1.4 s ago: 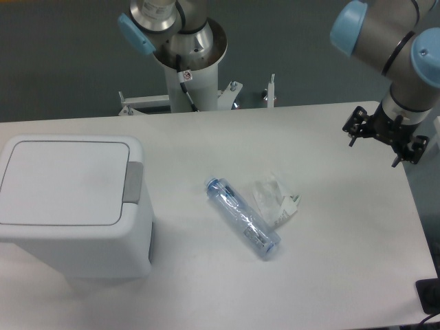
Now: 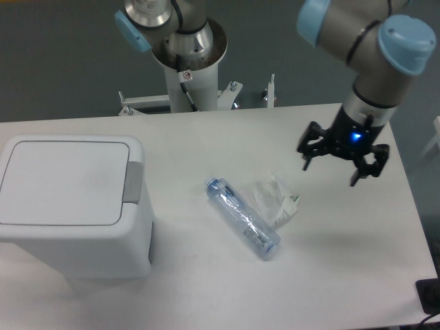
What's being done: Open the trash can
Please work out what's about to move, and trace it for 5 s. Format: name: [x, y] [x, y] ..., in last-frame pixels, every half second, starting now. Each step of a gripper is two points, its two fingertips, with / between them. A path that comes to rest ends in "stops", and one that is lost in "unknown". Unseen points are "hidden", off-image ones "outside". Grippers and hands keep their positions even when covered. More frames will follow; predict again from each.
gripper: [354, 183]/[311, 168] [293, 194]/[245, 176] [282, 186]/[233, 166] [283, 186]/[234, 166] [283, 186]/[234, 166] [274, 186]/[225, 169] [219, 196]/[171, 176] [192, 203]/[145, 182] [188, 202]/[142, 180] [182, 208]/[135, 185] [183, 208]/[137, 186]

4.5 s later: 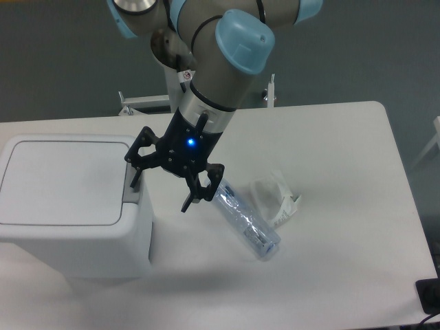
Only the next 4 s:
white trash can lid: [65, 183] [65, 183] [27, 164] [4, 164] stops
gripper: [182, 208]/[135, 185] [183, 208]/[137, 186] [184, 210]/[137, 187] [184, 208]/[137, 185] [245, 205]/[192, 186] [320, 199]/[266, 186] [363, 195]/[312, 191] [386, 193]/[339, 189] [391, 191]/[344, 187]

